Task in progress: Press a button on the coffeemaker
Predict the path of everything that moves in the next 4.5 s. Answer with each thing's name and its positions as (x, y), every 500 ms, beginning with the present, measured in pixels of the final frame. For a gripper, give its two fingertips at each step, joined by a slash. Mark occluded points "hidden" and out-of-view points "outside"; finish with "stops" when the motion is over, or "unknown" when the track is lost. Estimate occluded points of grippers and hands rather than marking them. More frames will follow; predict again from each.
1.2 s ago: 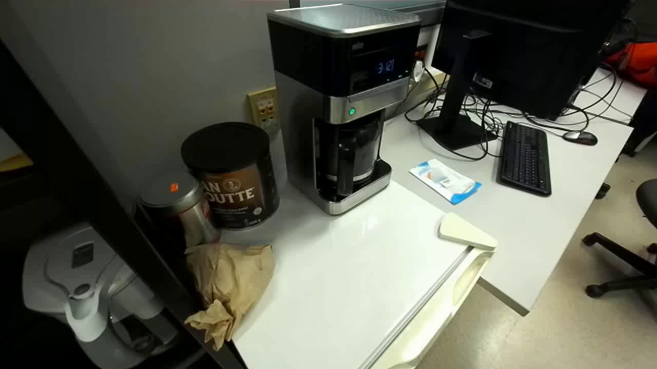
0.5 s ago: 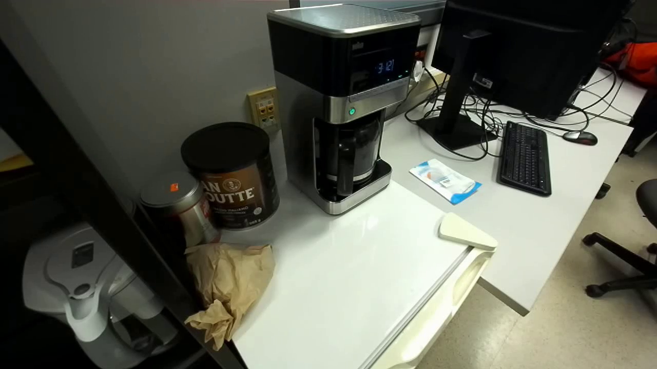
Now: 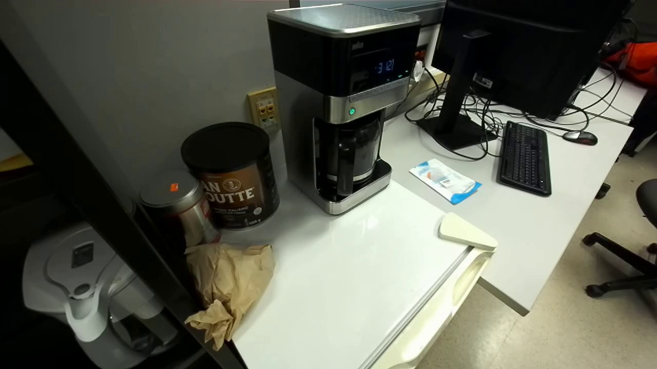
black robot gripper: outside (574, 76)/(576, 74) (512, 84)/(515, 82) (474, 85)/(477, 83) (435, 86)/(438, 84) (415, 88)/(418, 86) (408, 91)/(411, 89) (405, 98)/(408, 96) (430, 115)/(433, 113) (458, 122)/(461, 120)

